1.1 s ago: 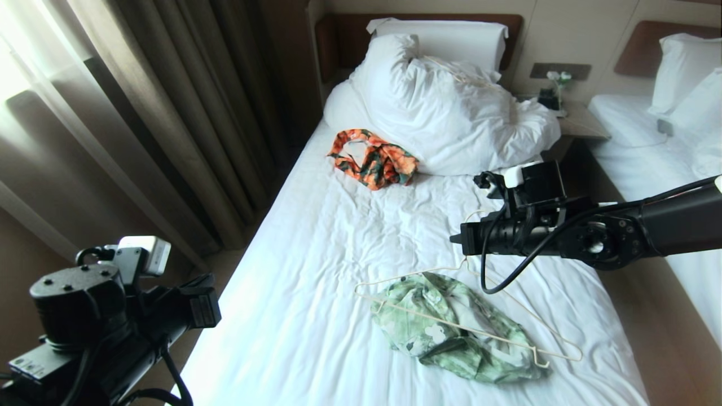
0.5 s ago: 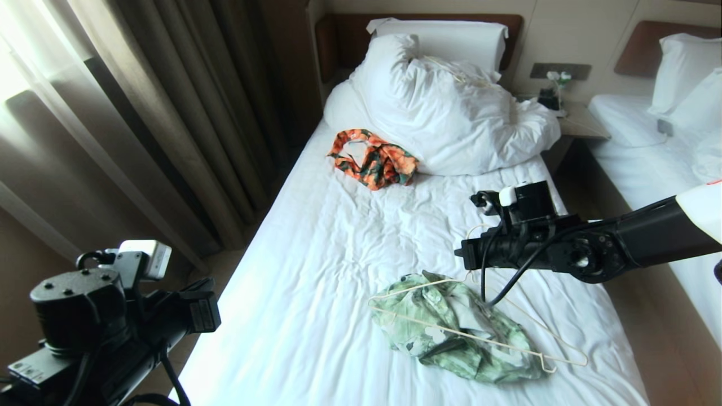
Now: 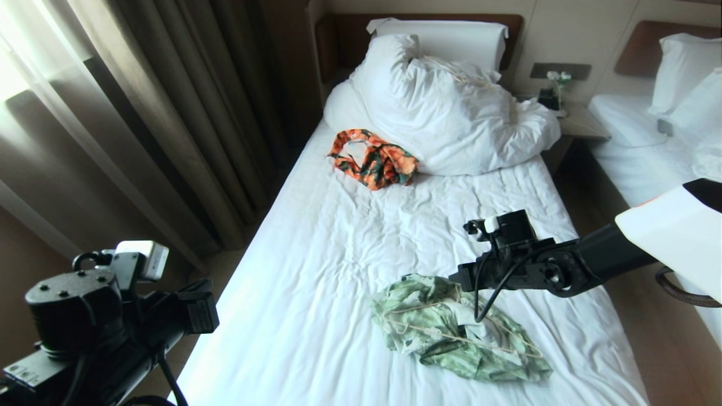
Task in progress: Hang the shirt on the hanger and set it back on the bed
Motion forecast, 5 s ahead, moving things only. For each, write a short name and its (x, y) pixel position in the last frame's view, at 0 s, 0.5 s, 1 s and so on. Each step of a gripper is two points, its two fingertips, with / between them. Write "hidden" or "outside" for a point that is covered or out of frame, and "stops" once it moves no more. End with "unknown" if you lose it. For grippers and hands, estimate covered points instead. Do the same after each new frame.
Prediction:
robot's left gripper: (206, 284)/(208, 284) (200, 286)/(201, 285) (205, 278)/(206, 278) (127, 253)/(128, 253) outside outside outside outside outside outside outside
robot's right gripper: (452, 279)/(471, 276) (464, 282)/(481, 279) (499, 258)/(500, 258) (626, 194)/(627, 194) outside outside outside outside outside outside outside

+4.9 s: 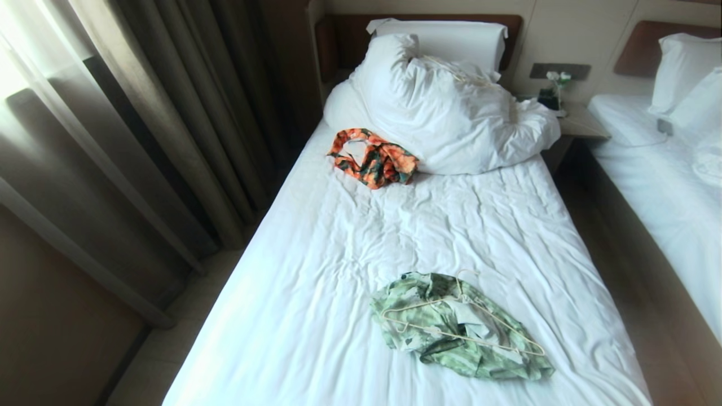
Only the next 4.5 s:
cream wire hanger: (461, 319) (463, 313) (466, 306) (471, 296) (479, 281) (487, 266) stops

